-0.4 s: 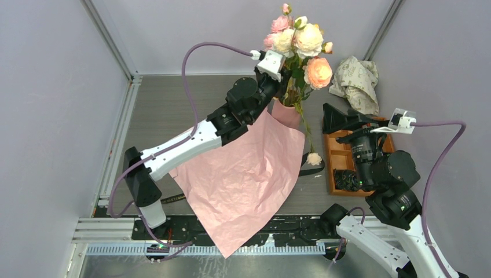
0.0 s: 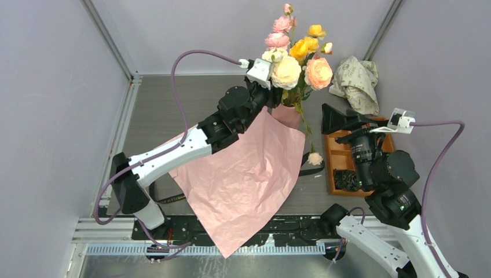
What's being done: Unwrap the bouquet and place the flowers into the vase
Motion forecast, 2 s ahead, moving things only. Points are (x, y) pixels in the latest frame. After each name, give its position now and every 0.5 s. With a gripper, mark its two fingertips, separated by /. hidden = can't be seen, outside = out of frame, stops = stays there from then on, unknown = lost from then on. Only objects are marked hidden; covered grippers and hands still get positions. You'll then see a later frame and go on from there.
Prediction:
cream rose stem: (283, 75) (275, 81) (262, 80) stops
robot's left gripper: (274, 77)/(285, 81) (264, 94)/(275, 98) (206, 107)/(217, 108) (151, 128)/(160, 126) (149, 134)/(158, 131)
robot's right gripper: (323, 102)/(345, 107) (322, 103)/(344, 107) (328, 101)/(351, 109) (355, 92)/(378, 111) (366, 96)/(389, 117)

